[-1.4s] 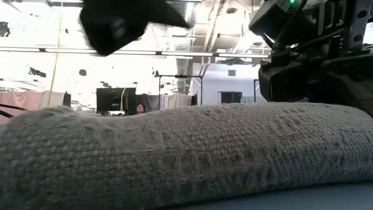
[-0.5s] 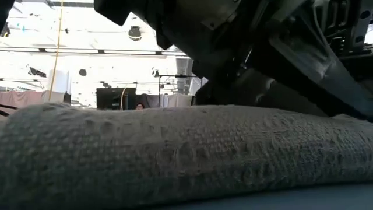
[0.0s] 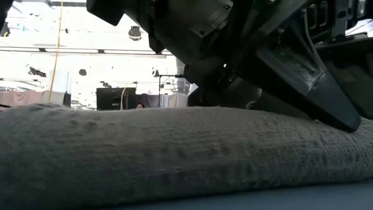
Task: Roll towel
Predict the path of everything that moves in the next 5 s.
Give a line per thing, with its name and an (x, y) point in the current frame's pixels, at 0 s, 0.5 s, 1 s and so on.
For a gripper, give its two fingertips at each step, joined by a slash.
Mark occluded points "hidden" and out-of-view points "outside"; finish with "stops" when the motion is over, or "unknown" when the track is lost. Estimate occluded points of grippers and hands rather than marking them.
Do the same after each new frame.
grey woven towel: (181, 154) (181, 154) (181, 153) (181, 153) (182, 137) (184, 130) (185, 138) (186, 148) (186, 142) (186, 115) (186, 148)
left gripper: (354, 128)/(319, 125) (359, 127)/(320, 125) (363, 126)/(321, 125) (367, 125)/(322, 125) (326, 72)/(298, 90) (264, 57)/(255, 78) (171, 100)/(185, 99) (82, 163)/(119, 138) (102, 176)/(114, 147) outside (0, 137)/(44, 131)
right gripper: (372, 137)/(372, 137) outside outside outside outside (372, 121)/(351, 129) (372, 123)/(347, 131) (372, 127)/(344, 133) (372, 138)/(349, 134) outside (372, 149)/(370, 143)

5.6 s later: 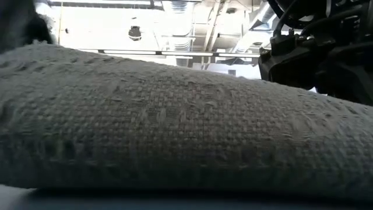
grey woven towel: (184, 128) (184, 128) (189, 143) (205, 143) (217, 138) (221, 133) (221, 134) (221, 134) (221, 134) (225, 131) (227, 131)
left gripper: (6, 58)/(38, 55) (207, 4)/(204, 25) (181, 112)/(169, 112) (186, 125)/(175, 123) (183, 131)/(174, 128) (179, 131)/(170, 128) (176, 130)/(168, 128) (173, 129)/(165, 126) (181, 92)/(172, 91) (152, 55)/(157, 43) (162, 84)/(156, 65)
right gripper: (372, 140)/(367, 137) (372, 140)/(366, 137) (372, 143)/(364, 140) (372, 135)/(368, 133) (372, 98)/(368, 91) (372, 78)/(371, 70) (372, 90)/(372, 87) (372, 109)/(372, 110) (372, 117)/(372, 120) (371, 116)/(360, 117) (367, 115)/(353, 117)

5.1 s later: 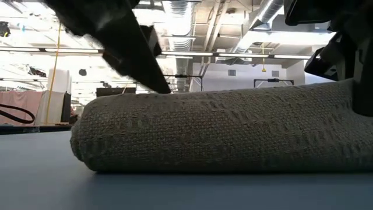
grey woven towel: (227, 131) (230, 134) (229, 133) (234, 133) (244, 137) (247, 139) (249, 141) (251, 142) (258, 143) (265, 144) (266, 143)
left gripper: (167, 92)/(157, 73) (140, 134)/(146, 124) (154, 119)/(145, 125) (148, 105)/(139, 120) (134, 100)/(132, 110) (159, 111)/(155, 117) (193, 127)/(185, 129) (227, 142)/(216, 141) (226, 143)/(214, 142) (224, 144)/(213, 143) (217, 142)/(207, 140)
right gripper: (366, 114)/(353, 117) (364, 114)/(353, 117) (371, 121)/(356, 126) (372, 127)/(356, 131) (370, 137)/(357, 136) (369, 139)/(357, 137) (368, 139)/(357, 137) (367, 139)/(357, 137) (370, 117)/(363, 116) (372, 96)/(370, 96) outside

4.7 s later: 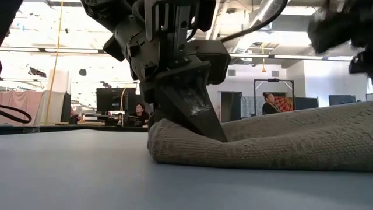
grey woven towel: (268, 144) (265, 143) (262, 142) (262, 141) (262, 141) (265, 142) (256, 136) (248, 131) (251, 133) (254, 133) (256, 130)
left gripper: (223, 145)/(213, 143) (213, 139)/(203, 139) (205, 120)/(195, 122) (203, 53)/(188, 66) (174, 102)/(189, 108) (177, 160)/(197, 138) (179, 137)/(182, 134) (175, 102)/(163, 126) (160, 101)/(150, 131) (156, 96)/(145, 129) (193, 78)/(173, 104)

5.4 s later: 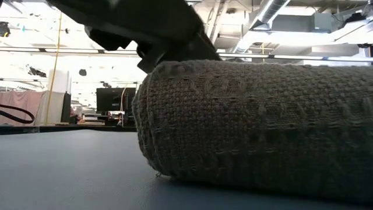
grey woven towel: (258, 127) (262, 132) (265, 135) (263, 136) (261, 136) (266, 137) (268, 135) (269, 132) (270, 135) (270, 139) (274, 139)
left gripper: (223, 64)/(195, 85) (230, 102)/(195, 111) (232, 129)/(191, 134) (214, 114)/(172, 146) (202, 116)/(160, 147) (205, 115)/(168, 142) (187, 96)/(168, 115) (221, 60)/(193, 69) (251, 86)/(222, 97) (275, 110)/(245, 122) (268, 119)/(240, 128)

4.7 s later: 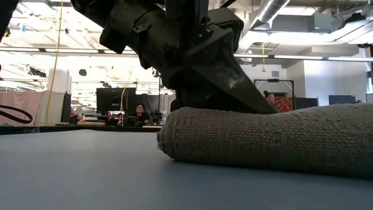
grey woven towel: (270, 139) (277, 139) (280, 138) (280, 136) (281, 135) (281, 134) (281, 134) (282, 134) (285, 134) (289, 135) (292, 135)
left gripper: (275, 117)/(245, 126) (263, 121)/(236, 130) (253, 123)/(230, 132) (245, 125)/(225, 132) (237, 127)/(220, 133) (234, 127)/(219, 133) (234, 127)/(218, 133) (232, 128)/(217, 134) (229, 130)/(214, 135) stops

